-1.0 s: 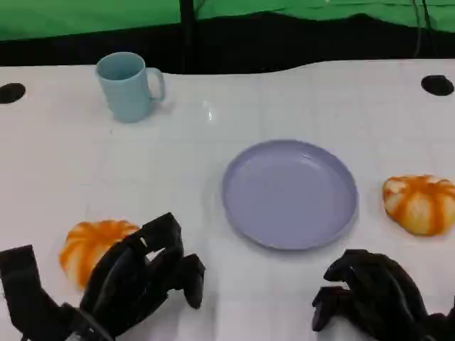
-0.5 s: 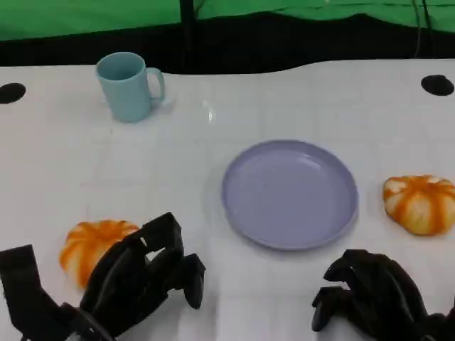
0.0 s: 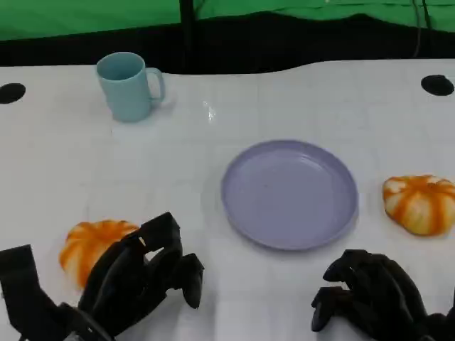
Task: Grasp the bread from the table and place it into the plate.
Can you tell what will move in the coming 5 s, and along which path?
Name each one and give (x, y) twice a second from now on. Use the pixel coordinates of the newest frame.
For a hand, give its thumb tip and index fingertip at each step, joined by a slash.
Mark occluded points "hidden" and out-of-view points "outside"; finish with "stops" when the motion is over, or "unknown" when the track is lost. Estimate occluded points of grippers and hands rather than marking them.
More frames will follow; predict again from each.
orange-striped bread roll: (102, 254) (102, 254) (102, 254) (102, 254) (102, 254) (110, 250) (124, 243) (150, 224) (184, 197) (219, 170) (271, 157)
left robot hand: (194, 306)/(177, 261) (181, 265)/(192, 221) (153, 259)/(170, 196) (119, 278)/(135, 208) (102, 284)/(120, 229) (105, 279)/(122, 231) (114, 270)/(130, 224) (139, 253)/(155, 206) (174, 230)/(189, 181) (210, 207)/(224, 156) (258, 194)/(276, 144)

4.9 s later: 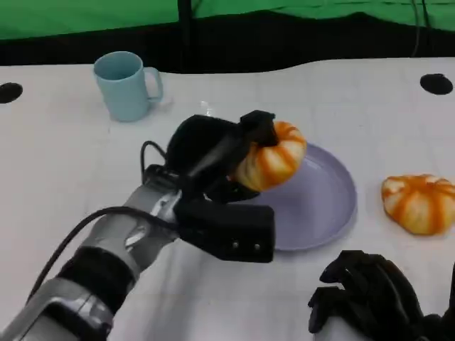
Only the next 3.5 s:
orange-striped bread roll: (268, 156) (284, 161) (288, 189) (284, 213) stops
left robot hand: (255, 193)/(273, 143) (270, 196)/(289, 147) (274, 207)/(292, 151) (269, 202)/(295, 138) (248, 223)/(274, 146) (243, 237)/(252, 197) (227, 271)/(221, 230) (210, 305)/(191, 263)

